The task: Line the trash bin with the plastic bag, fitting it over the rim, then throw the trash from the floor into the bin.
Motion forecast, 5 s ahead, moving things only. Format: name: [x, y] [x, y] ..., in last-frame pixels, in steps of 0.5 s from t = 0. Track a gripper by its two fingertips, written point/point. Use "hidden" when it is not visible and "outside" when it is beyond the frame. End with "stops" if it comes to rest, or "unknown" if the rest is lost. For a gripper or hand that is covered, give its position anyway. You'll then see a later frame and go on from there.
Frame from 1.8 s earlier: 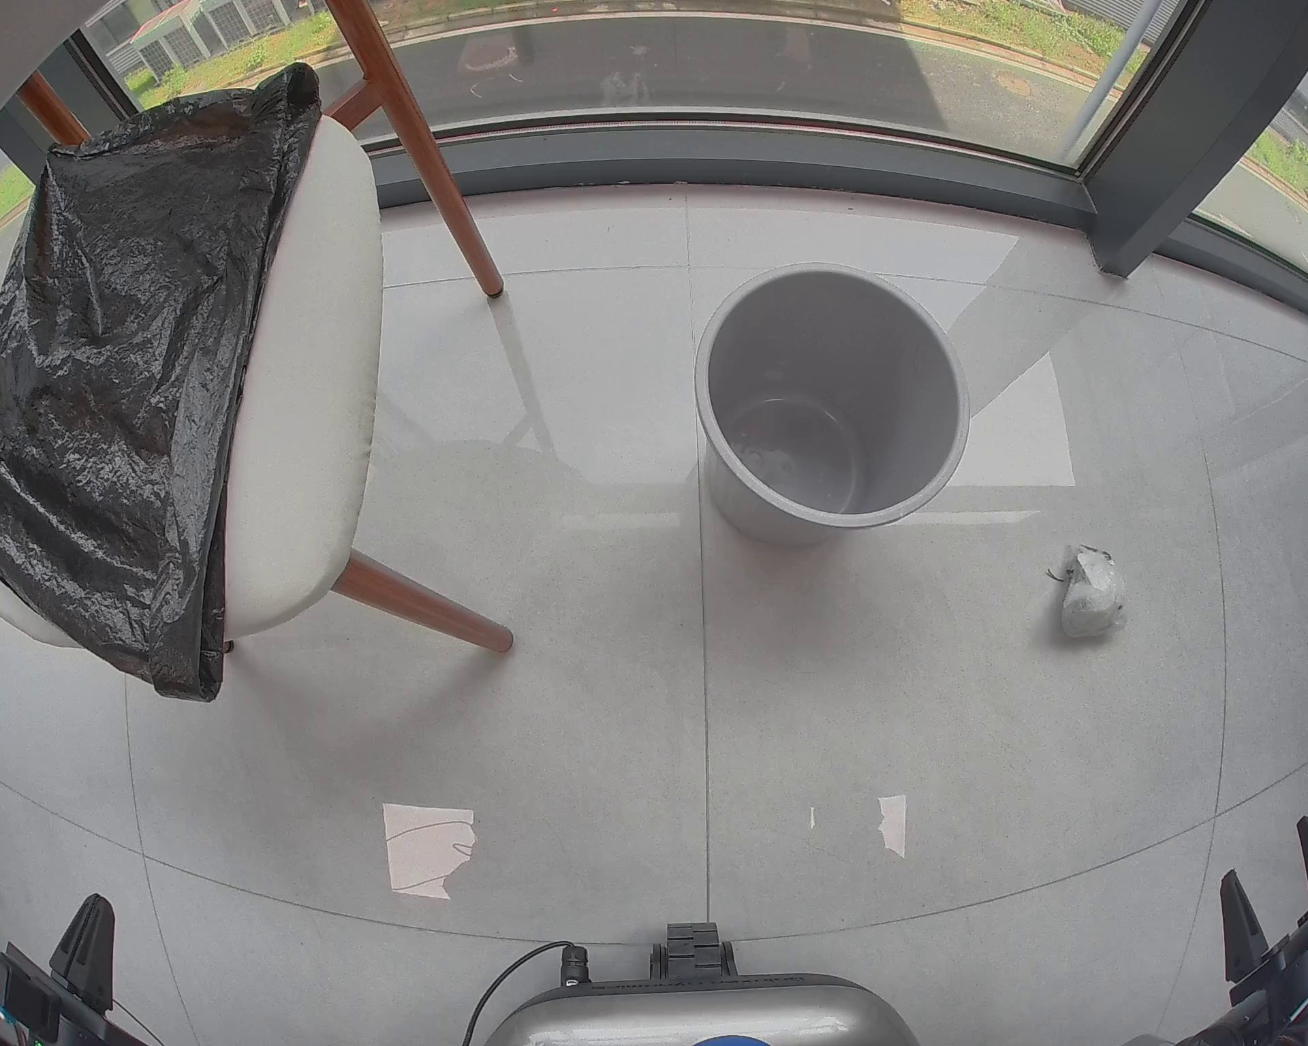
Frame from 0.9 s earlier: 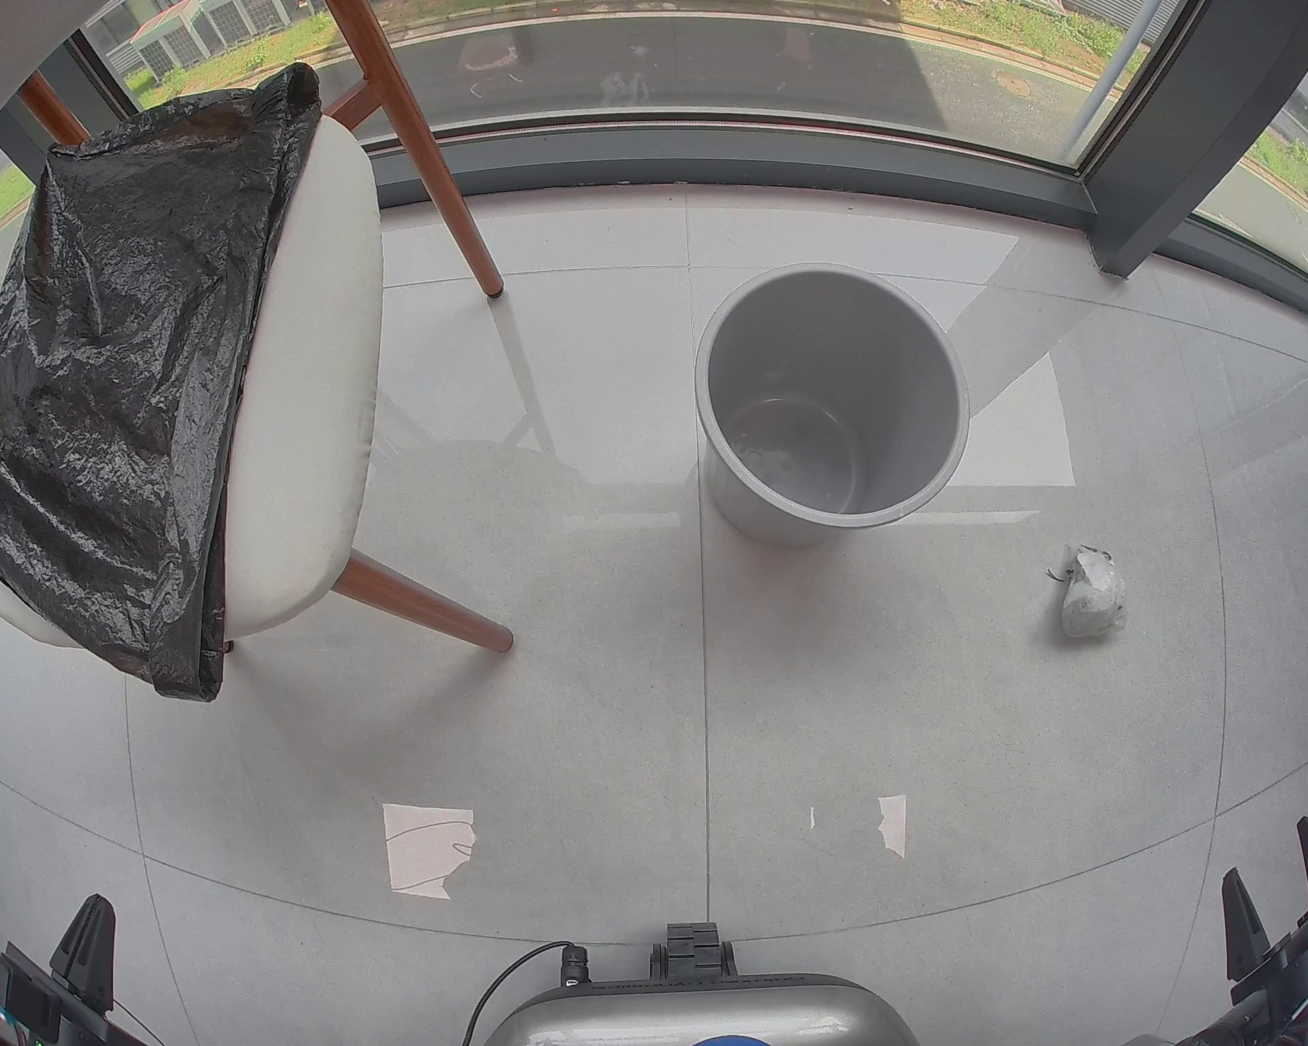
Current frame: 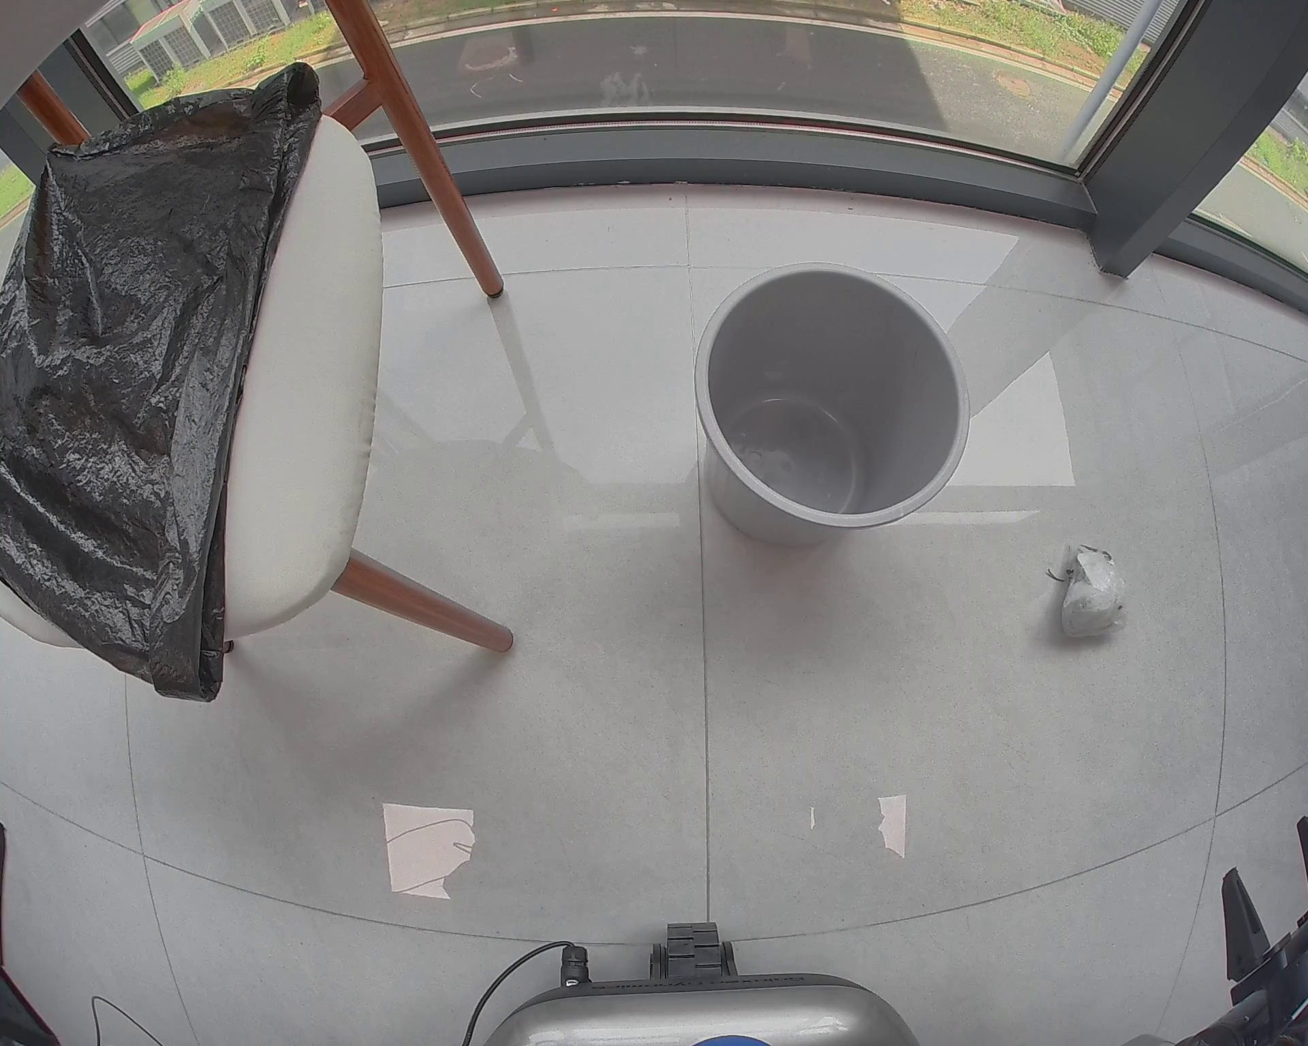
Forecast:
robot's left gripper: [6, 824]/[11, 831] outside [82, 278]/[84, 279] [198, 228]/[296, 248] [191, 233]/[313, 268] [169, 250]/[291, 286] [160, 285]/[282, 326] [192, 286]/[322, 324] [196, 308]/[326, 348] [177, 326]/[297, 358] [177, 337]/[295, 370]

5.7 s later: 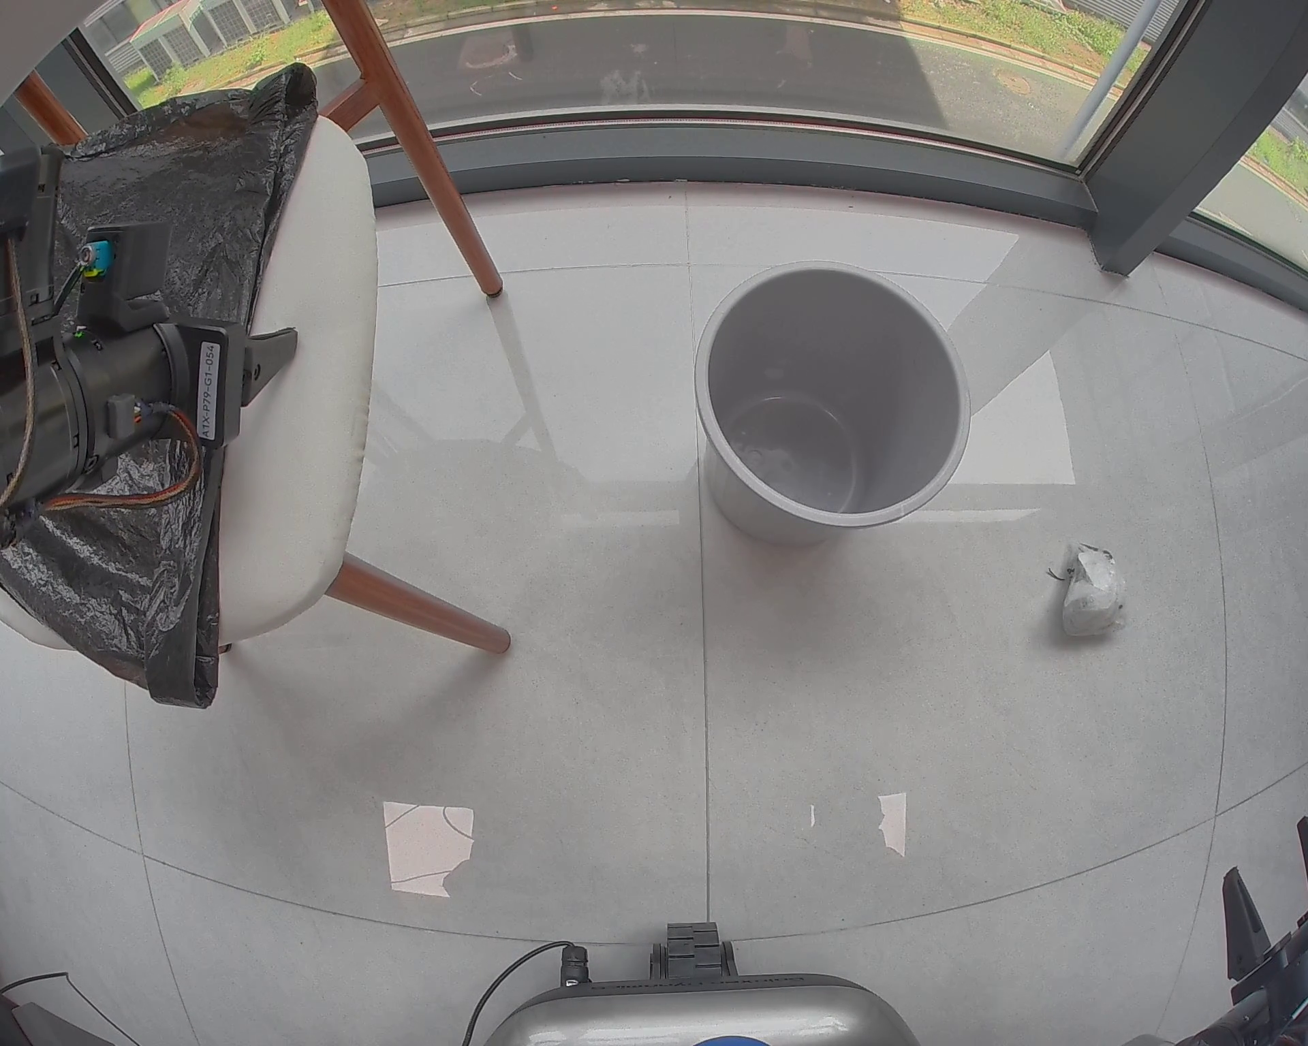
black plastic bag: [129, 380] [126, 382] [125, 384] [126, 381] [132, 373] [168, 401] [213, 438] [237, 431] [246, 385] [289, 373] [334, 364]
robot's left gripper: [189, 339]/[278, 353] [184, 349]/[268, 361] [180, 347]/[264, 356] [192, 339]/[242, 341] [214, 345]/[221, 345] [173, 266]/[179, 264] [164, 338]/[168, 331] [103, 200]/[101, 188] [34, 155]/[29, 142] outside outside

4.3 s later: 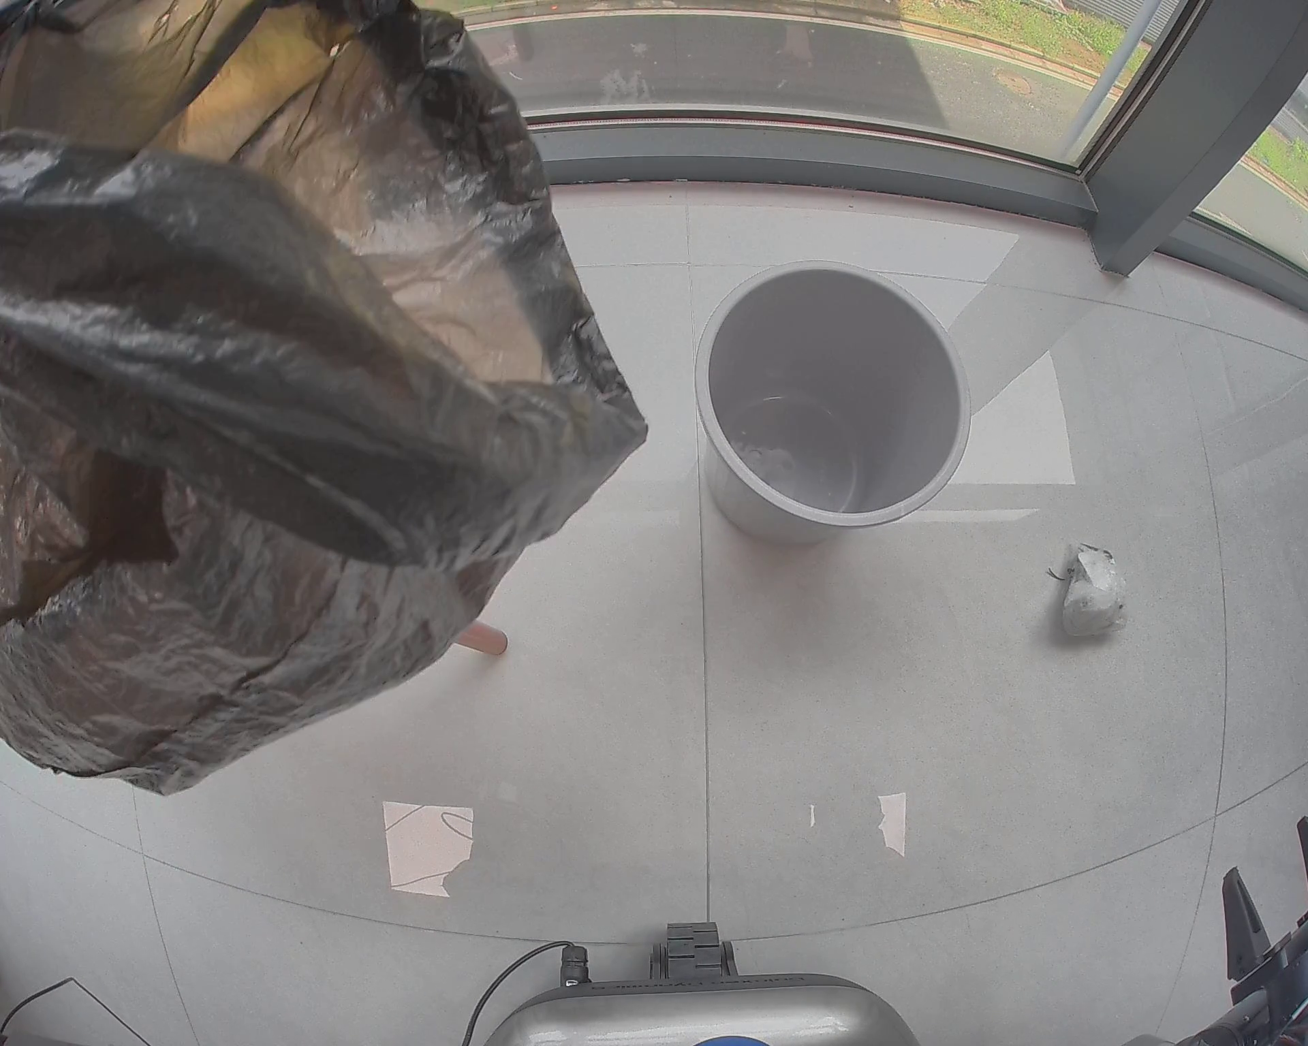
black plastic bag: [266, 380] [323, 362] [350, 367] [371, 381] [365, 412] [354, 388] [373, 390] [498, 329] [591, 392] [621, 384] [480, 368]
robot's left gripper: [31, 8]/outside outside outside [261, 57]/[247, 40] [263, 72]/[250, 56] [232, 119]/[214, 102] [229, 6]/outside outside [736, 75]/[725, 55] outside outside

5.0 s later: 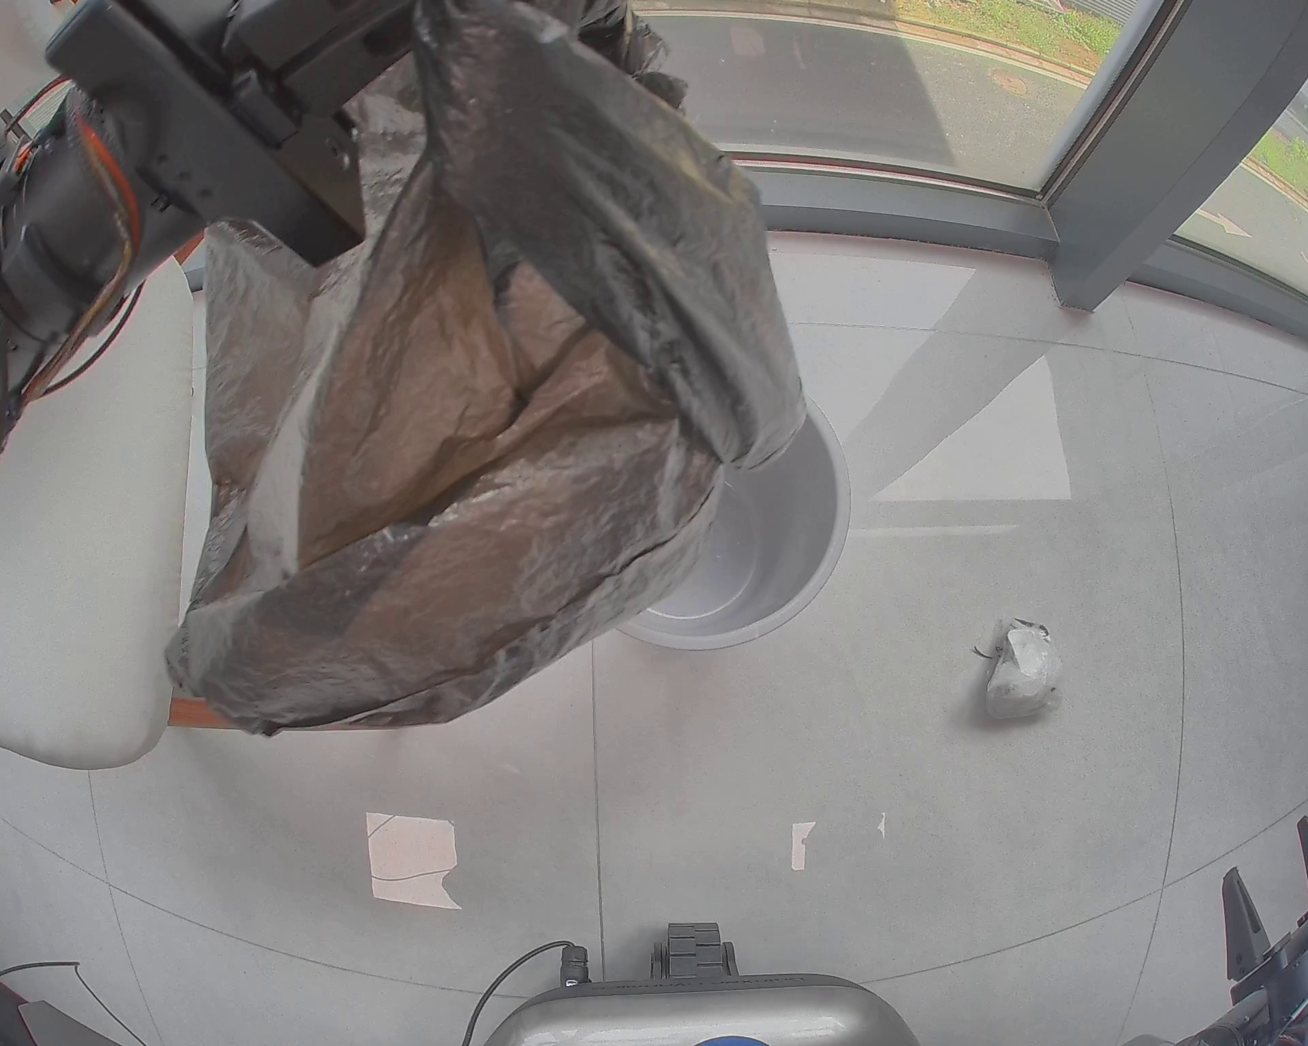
black plastic bag: [480, 368] [388, 404] [508, 361] [625, 347] [732, 446] [818, 531] [845, 564] [784, 519] [715, 449] [688, 426] [691, 431]
robot's left gripper: outside [504, 58]/[507, 47] [663, 64]/[672, 55] [774, 88]/[783, 80] [1085, 275]/[1098, 266] [1289, 582]/[1304, 582] [1252, 806]/[1261, 810] [1089, 547]/[1096, 546] [825, 256]/[827, 251] [846, 292]/[848, 289] [841, 260]/[846, 256]

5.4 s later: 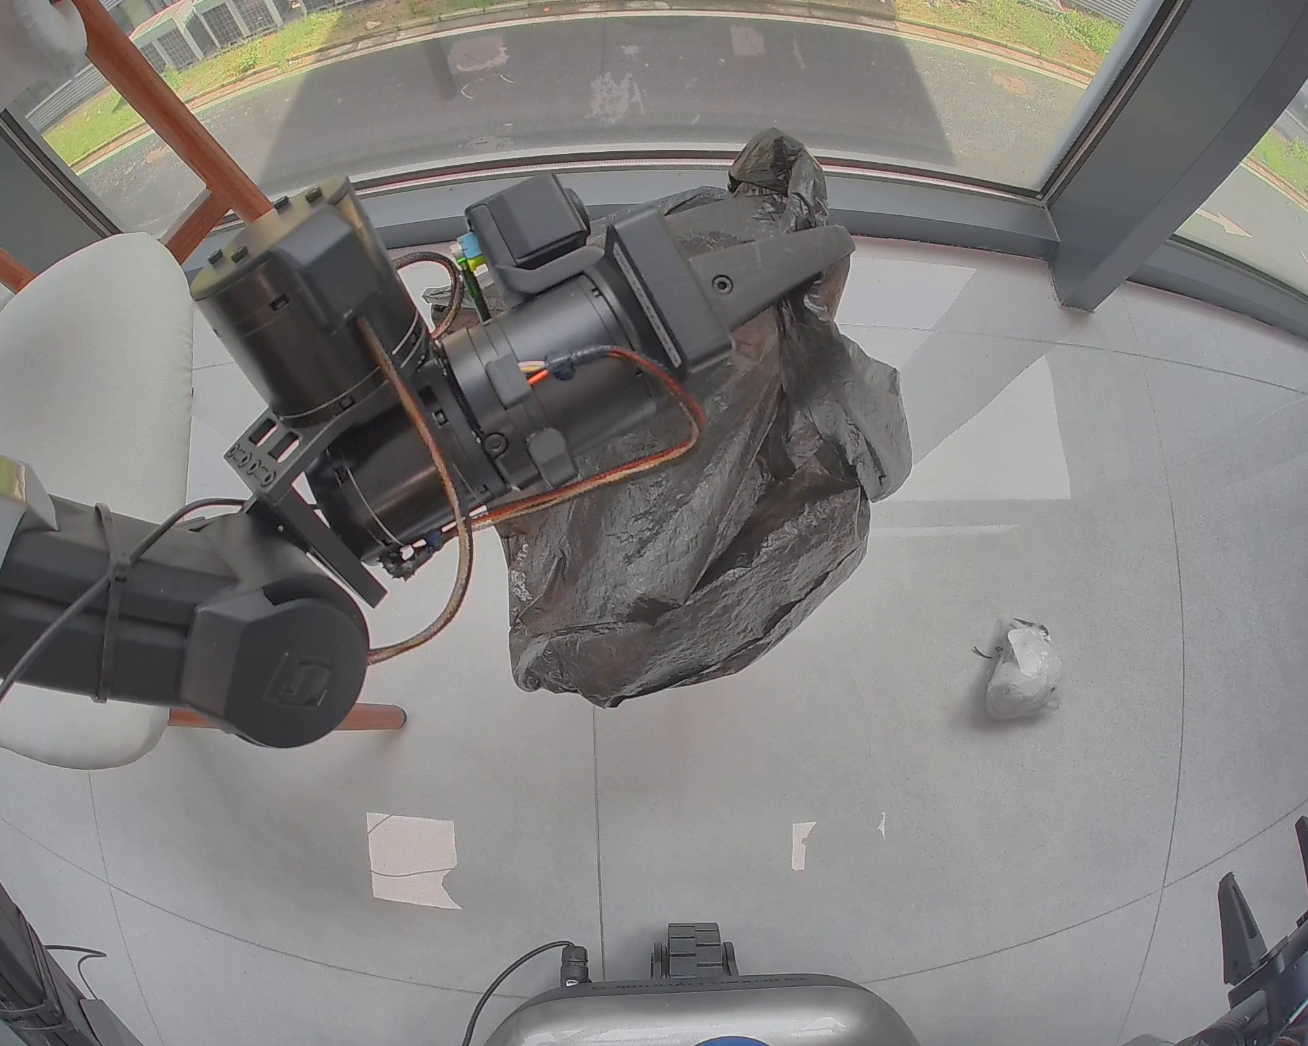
black plastic bag: [691, 429] [695, 437] [697, 442] [700, 449] [699, 448] [694, 408] [692, 391] [691, 382] [692, 368] [694, 350] [696, 355]
robot's left gripper: [838, 249]/[843, 244] [857, 277]/[862, 273] [858, 282]/[862, 279] [860, 308]/[864, 305] [855, 297]/[859, 294] [843, 240]/[847, 237] [834, 197]/[838, 193] [837, 204]/[841, 200] [840, 213]/[845, 209] [844, 217]/[848, 213] [912, 276]/[917, 273]
robot's right gripper: [1231, 874]/[1299, 825] [1227, 876]/[1297, 826] [1275, 827]/outside outside [1129, 555]/[1134, 565] [865, 912]/[902, 841] [668, 892]/[673, 888] [436, 801]/[442, 800] [533, 690]/[538, 689] [663, 525]/[668, 525] [760, 462]/[764, 463]

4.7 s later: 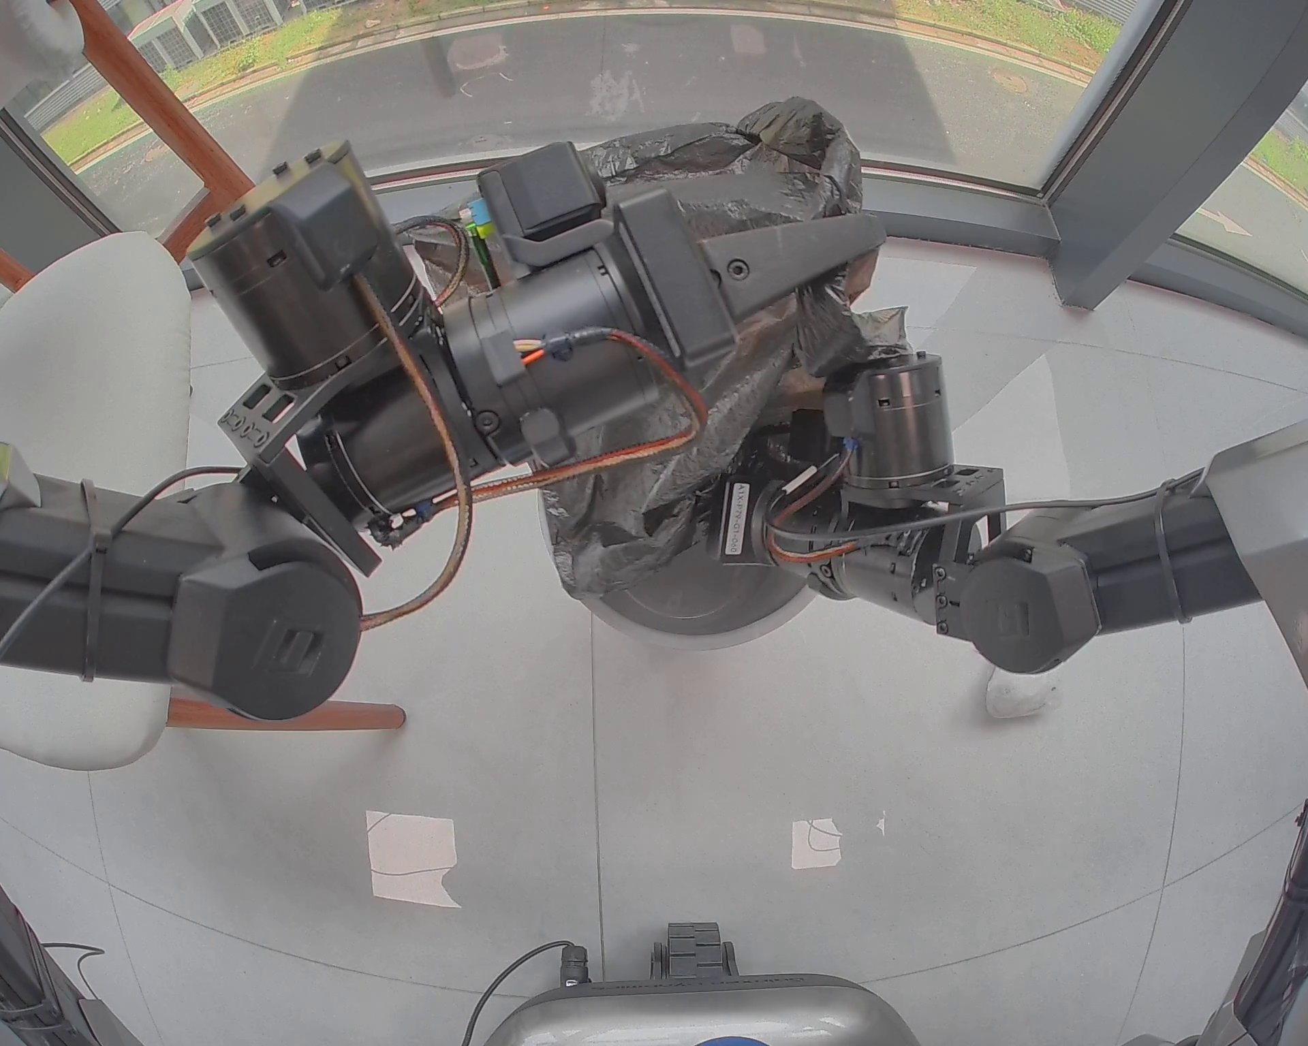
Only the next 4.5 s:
black plastic bag: [695, 343] [697, 363] [699, 382] [713, 392] [727, 402] [710, 414] [757, 460] [784, 514] [773, 530] [749, 544]
robot's left gripper: [869, 236]/[873, 232] [913, 292]/[918, 290] [890, 344]/[895, 343] [896, 396]/[901, 396] [810, 313]/[815, 312] [812, 341]/[817, 339] [904, 595]/[908, 597] [862, 704]/[865, 706] [791, 666]/[794, 668] [742, 572]/[744, 573]
robot's right gripper: [712, 496]/[716, 496] [772, 431]/[777, 432] [786, 479]/[791, 480] [907, 455]/[911, 457] [958, 651]/[961, 650] [1019, 429]/[1022, 431] [1030, 275]/[1033, 278] [898, 268]/[900, 270] [748, 444]/[752, 446] [697, 544]/[701, 546]

